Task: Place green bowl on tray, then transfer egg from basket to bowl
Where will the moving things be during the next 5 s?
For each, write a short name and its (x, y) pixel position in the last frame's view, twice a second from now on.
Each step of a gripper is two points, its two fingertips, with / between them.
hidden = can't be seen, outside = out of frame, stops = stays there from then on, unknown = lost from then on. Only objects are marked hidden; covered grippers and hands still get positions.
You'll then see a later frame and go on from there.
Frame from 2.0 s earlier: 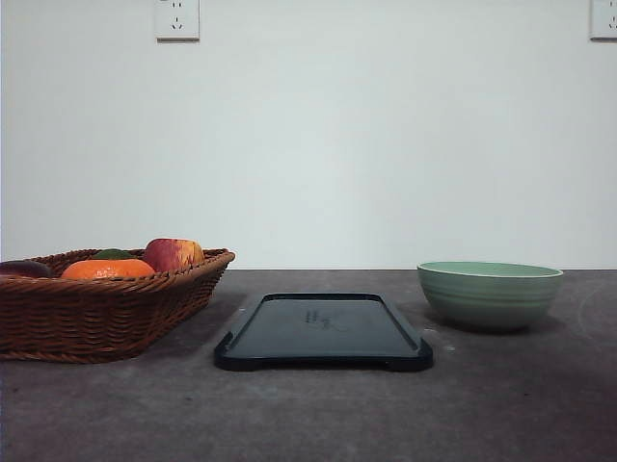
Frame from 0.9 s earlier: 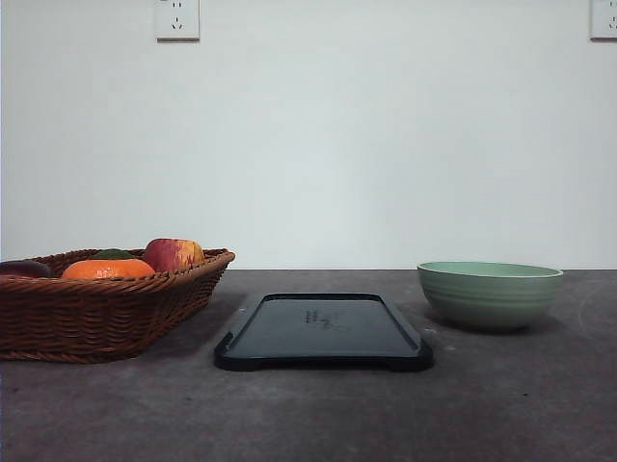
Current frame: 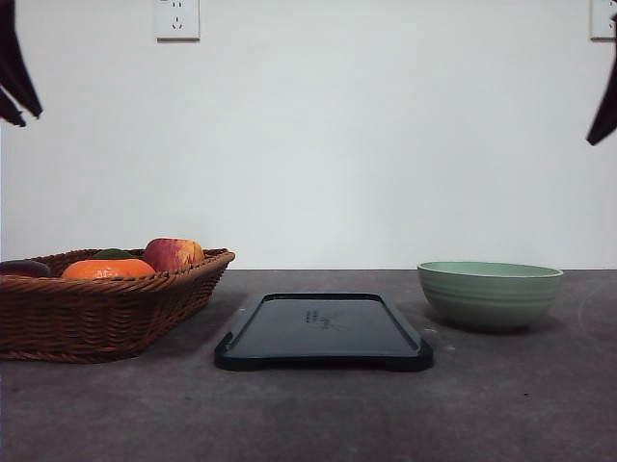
green bowl: (490, 295) (490, 295) (490, 295) (490, 295) (491, 294) (480, 291) (413, 241) (336, 236) (313, 284) (319, 287) (311, 292)
robot's left gripper: (19, 126)/(53, 110) (16, 127)/(56, 109) (17, 126)/(57, 108) (22, 121)/(60, 104) stops
robot's right gripper: (581, 141)/outside (593, 151)/outside (550, 214)/(590, 225) (537, 272)/(565, 280) (546, 276)/(547, 276) (540, 272)/(540, 272) (467, 223)/(467, 223) (379, 211)/(379, 211) (371, 262)/(371, 262) (372, 264)/(372, 264) (361, 267)/(384, 274)

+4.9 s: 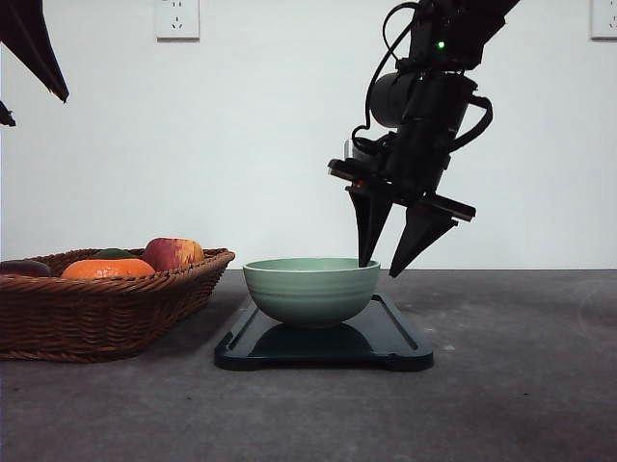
brown egg: hidden hidden hidden hidden hidden hidden hidden hidden hidden (96, 237) (203, 149)
robot's left gripper: (25, 118)/(62, 101) (25, 118)/(62, 101) (25, 118)/(62, 101) (34, 109)/(70, 92) (95, 174)/(129, 161) (101, 239)/(141, 231) (91, 273)/(133, 268) (86, 303)/(128, 299) (96, 302)/(117, 300) (97, 248)/(118, 246) (197, 158)/(214, 153)
robot's right gripper: (361, 272)/(384, 279) (366, 198)/(388, 205) (403, 161)/(425, 169) (502, 176)/(527, 184) (536, 175)/(561, 184) stops

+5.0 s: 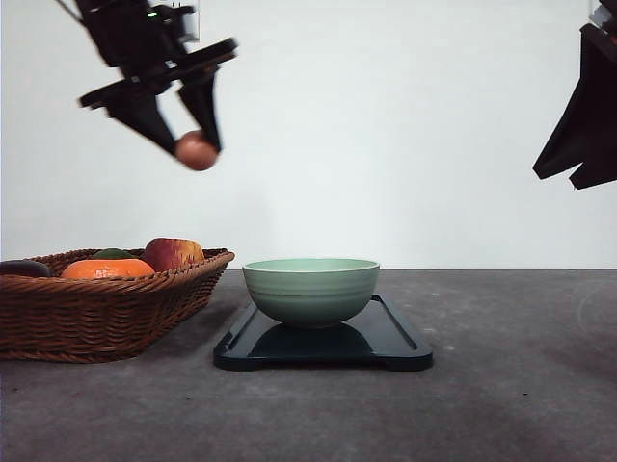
brown egg: (197, 150) (293, 138) (311, 241) (304, 279) hidden hidden hidden hidden hidden hidden hidden
robot's left gripper: (197, 158)/(214, 153) (295, 143)/(312, 135) (318, 255)/(336, 252) (306, 290)/(324, 290) (309, 290)/(328, 289) (309, 302)/(329, 302) (297, 305)/(335, 305) (305, 224)/(342, 220) (298, 135)/(335, 125) (202, 161)/(241, 150) (72, 210)/(119, 198)
robot's right gripper: (534, 173)/(560, 182) (534, 173)/(560, 182) (534, 173)/(560, 182) (535, 173)/(560, 182) (535, 173)/(560, 182) (535, 173)/(560, 182) (535, 173)/(560, 182) (535, 174)/(561, 183) (536, 175)/(562, 185) (534, 173)/(560, 182) (517, 150)/(541, 161)

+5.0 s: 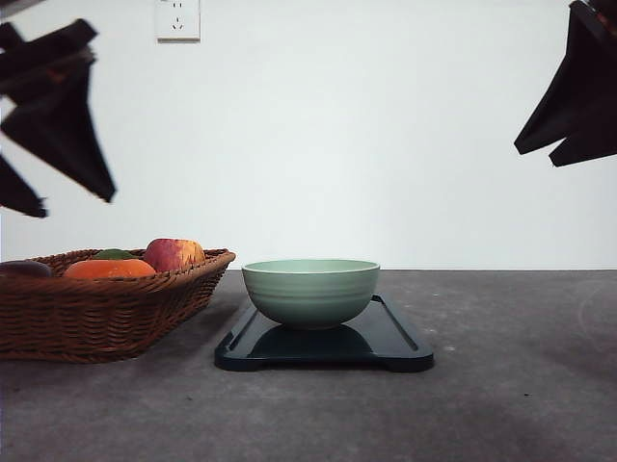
robot's left gripper: (72, 210)/(119, 198) (66, 193)/(66, 193) (65, 191)/(65, 191) outside outside stops
robot's right gripper: (517, 150)/(541, 161) (519, 149)/(521, 150) (518, 148)/(520, 149) (518, 147)/(520, 148) (519, 147)/(520, 148) (512, 134)/(514, 135) (566, 154)/(568, 155) outside outside outside outside

